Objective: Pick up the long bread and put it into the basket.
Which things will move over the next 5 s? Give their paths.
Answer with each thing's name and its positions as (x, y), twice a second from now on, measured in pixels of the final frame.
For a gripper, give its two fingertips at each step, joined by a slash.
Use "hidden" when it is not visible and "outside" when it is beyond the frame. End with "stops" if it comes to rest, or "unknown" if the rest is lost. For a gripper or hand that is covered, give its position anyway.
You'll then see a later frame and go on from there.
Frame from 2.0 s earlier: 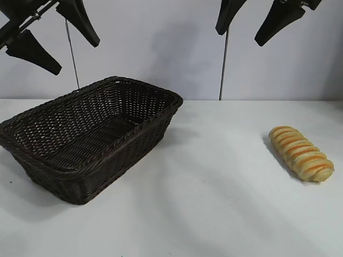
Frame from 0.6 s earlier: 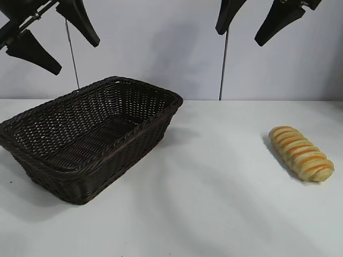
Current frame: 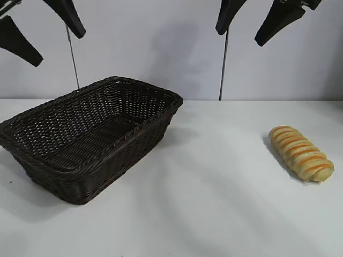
dark wicker basket: (89, 138) (89, 138) (89, 138) (89, 138) (89, 138) (90, 137) (96, 135) (109, 132) (120, 133) (133, 139) (133, 148)
left gripper: (40, 64)/(83, 36) (1, 78)/(50, 56) (0, 125)/(42, 109) (0, 146)/(35, 127) (4, 152)/(43, 127) (21, 179)/(53, 148) (37, 167)/(42, 156) (41, 157)/(48, 149) (43, 155)/(51, 150) (59, 141)/(67, 136) (63, 149)/(71, 144)

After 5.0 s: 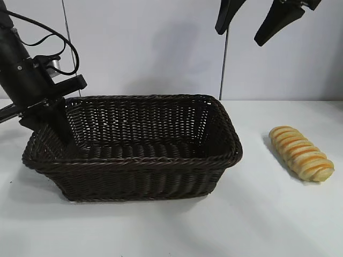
left gripper: (63, 149)/(71, 144) (62, 148)/(71, 143) (46, 142)/(87, 131) (38, 118)/(79, 104) (40, 77)/(81, 53) (50, 66)/(89, 33) (54, 76)/(92, 42) (54, 78)/(92, 44) stops
right gripper: (219, 33)/(258, 44) (218, 33)/(257, 44) (216, 32)/(255, 44) (216, 32)/(255, 44) (216, 32)/(255, 44) (216, 32)/(255, 44) (216, 32)/(255, 44) (236, 36)/(276, 43) (257, 40)/(298, 42) (288, 41)/(330, 41) (298, 97)/(340, 94)

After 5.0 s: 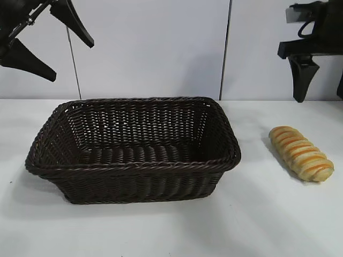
long striped bread: (301, 154) (301, 154) (302, 154) (301, 133) (298, 98) (296, 66) (247, 69) (184, 87) (163, 110) (156, 130) (165, 149)
right gripper: (299, 102)/(341, 99) (289, 137)/(328, 133) (294, 152)/(321, 146) (296, 136)/(315, 130) (295, 100)/(310, 95) (293, 68)/(308, 64) (244, 71)/(259, 66) (185, 92)/(199, 85) (165, 115)/(178, 107) (155, 133)/(171, 124) (147, 125)/(180, 111)

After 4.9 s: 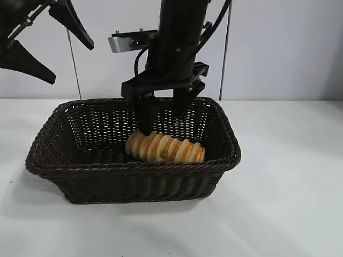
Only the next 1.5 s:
right gripper: (146, 134)/(178, 119) (153, 78)/(188, 68) (173, 50)/(211, 48) (203, 34)/(241, 43)

